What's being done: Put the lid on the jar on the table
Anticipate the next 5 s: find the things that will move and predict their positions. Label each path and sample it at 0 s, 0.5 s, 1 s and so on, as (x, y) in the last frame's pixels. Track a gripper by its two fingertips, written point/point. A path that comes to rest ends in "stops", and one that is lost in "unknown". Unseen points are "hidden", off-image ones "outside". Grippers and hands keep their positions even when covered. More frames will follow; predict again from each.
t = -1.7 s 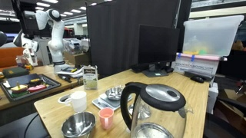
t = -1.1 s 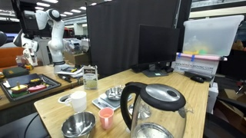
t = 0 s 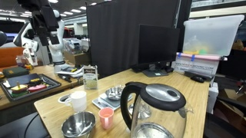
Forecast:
gripper: (57, 44)/(47, 45) (51, 49)/(40, 50) (35, 60)/(22, 59) (35, 59)/(23, 58) (44, 65)/(34, 63) (61, 70)/(52, 68) (61, 70)/(53, 68) (72, 78)/(65, 75) (77, 87)/(72, 83) (77, 89)/(73, 84) (79, 90)/(75, 85)

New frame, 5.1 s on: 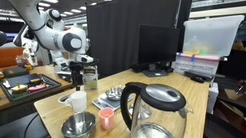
round clear lid with white rim: (76, 97) (76, 97) (76, 97) (76, 97) (76, 97) (74, 85) (81, 73) (93, 68) (97, 67) (110, 70) (116, 72)
gripper: (79, 90)/(75, 85) (79, 92)/(76, 87) (79, 95)/(76, 90) (78, 95)/(76, 92) (77, 95)/(76, 93) (71, 86)/(70, 85) (82, 70)/(81, 69) (93, 67)/(92, 66) (94, 67)/(93, 66) (113, 70)/(113, 69) (116, 71)/(116, 70)

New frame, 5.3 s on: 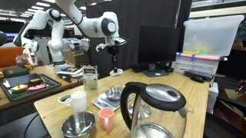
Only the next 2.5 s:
round clear lid with white rim: (116, 72) (119, 73) (121, 74) (118, 76) stops
gripper: (116, 72)/(116, 70) (119, 73)/(119, 71) (121, 74)/(121, 72) (118, 75)/(117, 74) (118, 76)/(118, 74) (118, 73)/(117, 70)

